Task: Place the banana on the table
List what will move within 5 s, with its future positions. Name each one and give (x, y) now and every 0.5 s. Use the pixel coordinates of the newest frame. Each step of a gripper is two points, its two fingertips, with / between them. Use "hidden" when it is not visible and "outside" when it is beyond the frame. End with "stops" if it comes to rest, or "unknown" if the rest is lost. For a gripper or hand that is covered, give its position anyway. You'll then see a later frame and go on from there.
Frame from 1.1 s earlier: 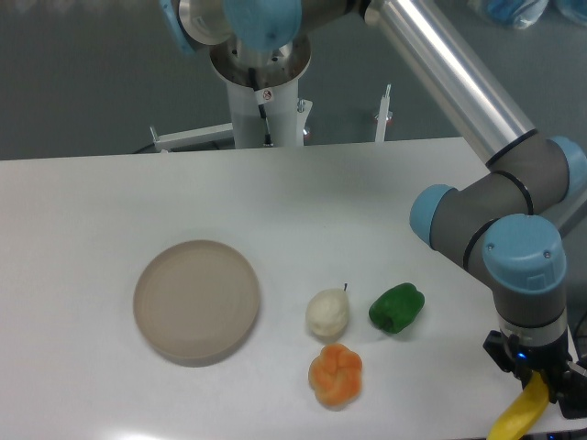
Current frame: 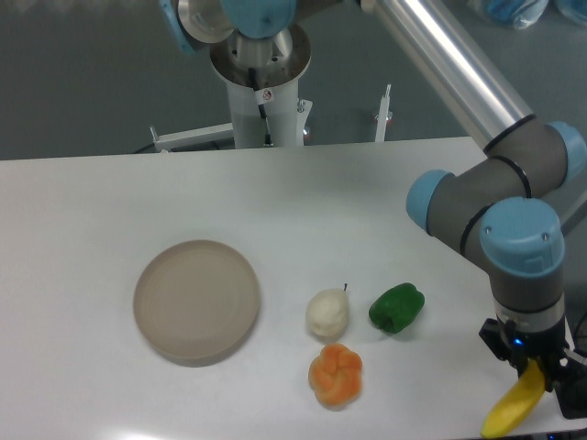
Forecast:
yellow banana: (520, 391) (493, 324) (472, 258) (448, 231) (428, 234) (409, 237) (406, 238) stops
gripper: (553, 387)/(531, 378) (515, 321)/(496, 312) (499, 252)/(484, 242) (468, 236)/(456, 226) (437, 240)/(426, 231) (424, 243)/(414, 233) (423, 242)/(413, 232) (421, 245)/(411, 235) (420, 245)/(410, 235) (420, 247)/(408, 234) (435, 254)/(405, 224)

